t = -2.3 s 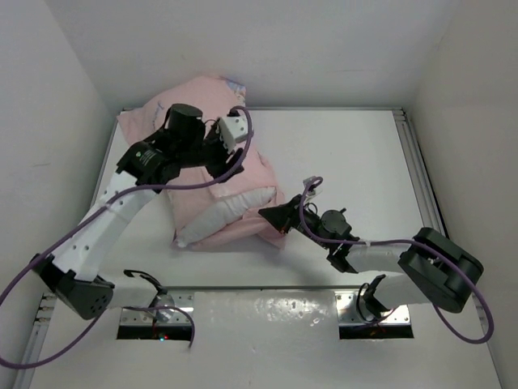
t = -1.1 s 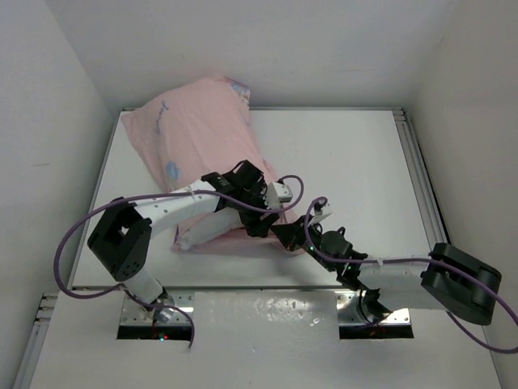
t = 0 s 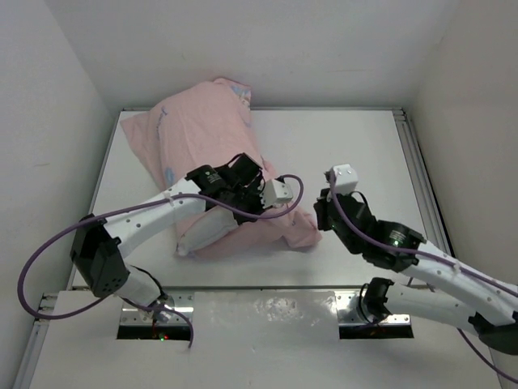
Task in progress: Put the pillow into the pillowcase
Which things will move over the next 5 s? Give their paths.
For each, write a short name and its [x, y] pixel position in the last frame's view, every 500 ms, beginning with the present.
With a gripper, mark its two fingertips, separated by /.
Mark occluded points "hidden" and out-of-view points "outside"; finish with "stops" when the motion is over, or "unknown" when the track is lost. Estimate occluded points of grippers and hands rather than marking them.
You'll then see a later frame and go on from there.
white pillow: [210, 166] [210, 167] [210, 167] [213, 167] [216, 167] [219, 168] [222, 171] [225, 174] [224, 171] [227, 169] [230, 168]
pink and purple printed pillowcase: [211, 168] [210, 169] [211, 169] [214, 170] [215, 169] [217, 170] [219, 173] [221, 175] [221, 170] [226, 169] [231, 167]
robot's left gripper: [256, 220]/[257, 221] [247, 220]/[248, 221] [248, 222]/[248, 223] [265, 219]/[265, 220] [271, 215]/[271, 216] [270, 203]/[276, 221] [287, 191]/[294, 213] [279, 193]/[286, 211] [278, 173]/[293, 194] [291, 178]/[292, 186] [301, 194]/[306, 216]
robot's right gripper: [315, 204]/[316, 203] [271, 201]/[272, 201] [276, 208]/[287, 205] [290, 216]/[310, 215] [282, 206]/[297, 209] [289, 206]/[290, 206] [302, 217]/[303, 217] [303, 218]/[303, 218] [298, 208]/[298, 208] [303, 173]/[303, 174] [299, 177]/[300, 178]

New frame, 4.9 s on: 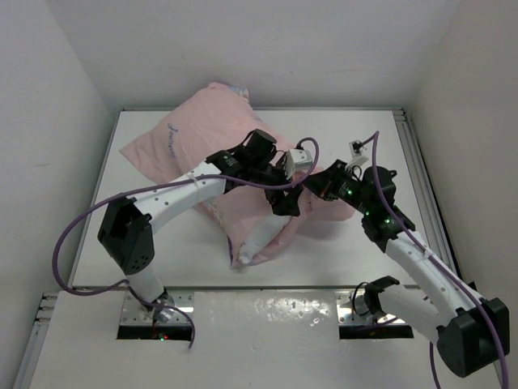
white pillow: [230, 169] [231, 167] [222, 154] [222, 149] [223, 150] [232, 157] [236, 155] [236, 154] [236, 154] [233, 153] [227, 166]
pink and purple printed pillowcase: [231, 168] [231, 165] [227, 154] [224, 148] [226, 150] [236, 157] [239, 156] [236, 155] [236, 154] [234, 154] [229, 170]
robot's left gripper: [294, 192]/[300, 215] [306, 195]/[307, 197] [288, 159]/[289, 159] [287, 144]/[287, 144] [286, 144]/[286, 145] [272, 132]/[286, 148] [284, 206]/[288, 227] [277, 194]/[280, 198] [280, 199]/[289, 213] [274, 178]/[277, 185] [193, 128]/[214, 150]
robot's right gripper: [300, 178]/[300, 178] [302, 167]/[303, 167] [318, 128]/[340, 139] [283, 207]/[305, 205] [261, 204]/[268, 204] [283, 208]/[283, 207] [294, 214]/[294, 214] [301, 225]/[301, 225] [294, 224]/[295, 224] [283, 196]/[283, 196] [233, 193]/[255, 188]

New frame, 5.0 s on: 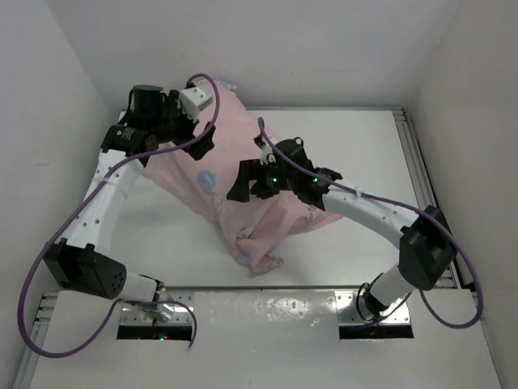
pink and purple printed pillowcase: [229, 170] [230, 168] [228, 167] [224, 158] [253, 112] [239, 147] [223, 188] [219, 199] [221, 200] [246, 203] [274, 203]
robot's left gripper: [193, 124]/[215, 146] [252, 225]/[246, 251] [254, 242]/[246, 271] [250, 219]/[251, 220] [258, 102]/[259, 104] outside [167, 93]/[170, 93] [104, 145]/[130, 138] [133, 142]/[159, 142] [194, 144]/[215, 152] [201, 135]/[224, 146]
robot's right gripper: [229, 195]/[250, 190] [350, 162]/[368, 176] [339, 197]/[358, 212] [343, 194]/[343, 194] [376, 96]/[377, 97] [468, 14]/[469, 15] [296, 86]/[310, 89] [277, 177]/[303, 177] [258, 188]/[275, 189] [295, 212]/[296, 212] [313, 194]/[314, 194]

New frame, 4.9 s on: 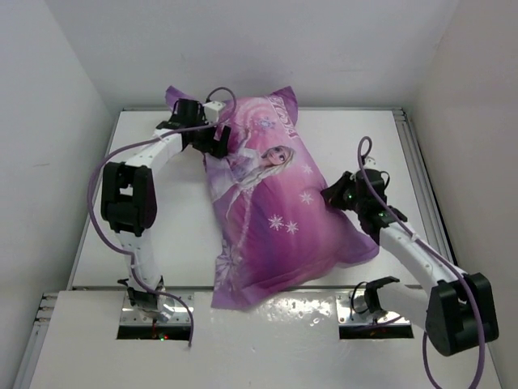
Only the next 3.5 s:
robot's left gripper: [204, 143]/[226, 153] [191, 113]/[216, 122] [89, 105]/[123, 106] [91, 166]/[121, 162] [95, 165]/[124, 160] [95, 163]/[124, 159] [102, 164]/[131, 161] [104, 164]/[133, 162]
robot's right gripper: [321, 192]/[322, 192] [323, 191]/[327, 192] [308, 153]/[335, 157] [304, 174]/[306, 175] [317, 173]/[322, 176] [336, 149]/[361, 158] [388, 182]/[418, 198] [391, 186]/[422, 202]

